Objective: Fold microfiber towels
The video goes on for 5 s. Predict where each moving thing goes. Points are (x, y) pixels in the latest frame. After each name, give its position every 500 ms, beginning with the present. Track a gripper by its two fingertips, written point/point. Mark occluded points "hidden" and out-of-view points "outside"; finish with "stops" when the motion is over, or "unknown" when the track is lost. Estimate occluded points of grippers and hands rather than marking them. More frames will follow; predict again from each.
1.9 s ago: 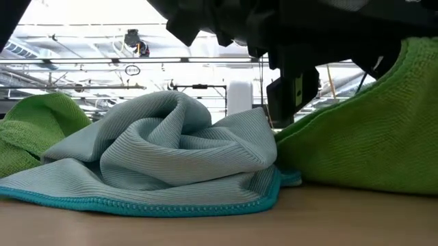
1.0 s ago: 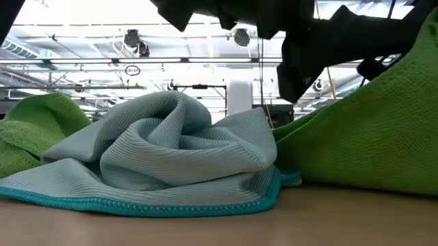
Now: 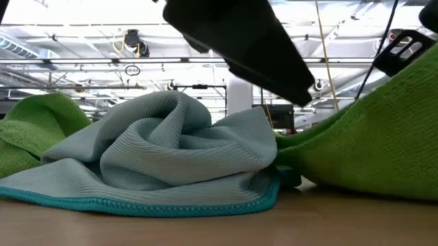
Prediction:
green microfiber towel: (396, 135) (392, 133) (389, 131) (387, 121) (377, 84) (340, 65) (345, 74) (395, 141) (389, 175) (389, 159) (385, 159)
robot's left gripper: (306, 100)/(304, 82) (305, 151)/(315, 172) (298, 159)/(315, 171) (305, 147)/(306, 147) (280, 16)/(280, 14) outside outside outside outside (370, 89)/(374, 85) (346, 114)/(348, 112)
robot's right gripper: outside outside outside outside (367, 2)/(367, 2) outside outside outside outside outside outside

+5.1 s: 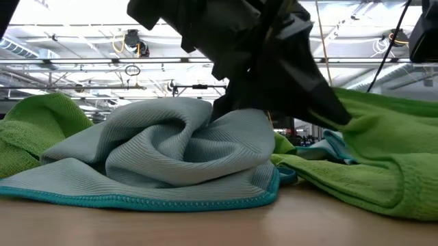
green microfiber towel: (383, 161) (378, 163) (374, 164) (373, 167) (373, 175) (373, 176) stops
robot's left gripper: (338, 121)/(339, 120) (322, 134)/(325, 132) (310, 139)/(315, 136) (299, 144)/(313, 138) (286, 76)/(311, 47) (346, 140)/(355, 132) (313, 175)/(318, 172) (342, 137)/(347, 133) (310, 155)/(315, 153) (325, 43)/(329, 38) outside
robot's right gripper: outside outside outside outside outside outside outside (414, 140)/(414, 141) outside outside outside

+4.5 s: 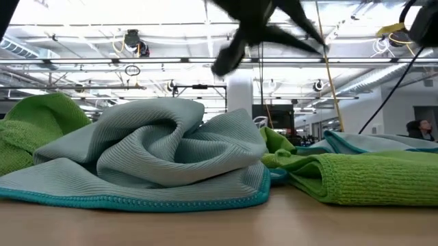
robot's left gripper: (325, 43)/(329, 38) outside (347, 19)/(358, 8) (331, 88)/(398, 43) (319, 151)/(372, 155) (330, 139)/(408, 120) (377, 63)/outside (386, 120)/(411, 108) (368, 176)/(373, 174) (356, 171)/(362, 171) (377, 131)/(384, 128)
robot's right gripper: outside outside outside outside outside outside outside (434, 101)/(434, 102) outside outside outside

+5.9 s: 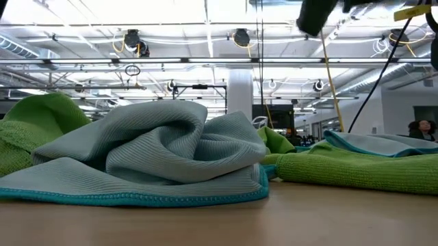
robot's left gripper: outside outside outside (362, 144)/(396, 131) (336, 164)/(341, 164) (342, 98)/(348, 95) outside outside outside outside outside

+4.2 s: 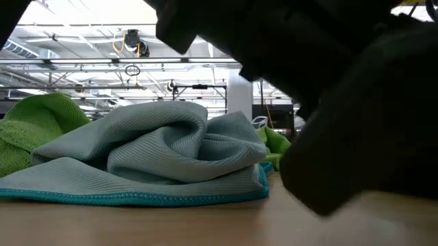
green microfiber towel: hidden hidden hidden (369, 175) (385, 171) (399, 167) (408, 163) (412, 161) (405, 162) (400, 162) (400, 160)
robot's left gripper: outside outside outside outside outside outside outside outside (373, 111)/(375, 110) (353, 141)/(360, 139) (343, 142)/(363, 136)

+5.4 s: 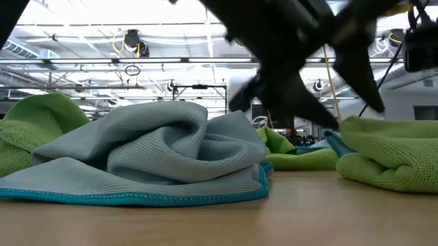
green microfiber towel: (399, 156) (399, 158) (395, 161) (391, 162) (388, 163) (387, 164) (387, 164) (388, 163) (387, 160) (391, 155) (407, 135)
robot's left gripper: (338, 120)/(379, 102) (377, 72)/(407, 52) (355, 134)/(359, 132) (341, 155)/(344, 154) (341, 109)/(355, 97) (314, 141)/(361, 106) (328, 186)/(374, 149) (332, 185)/(376, 147) (334, 190)/(381, 151) (354, 178)/(395, 137) (391, 135)/(411, 103)

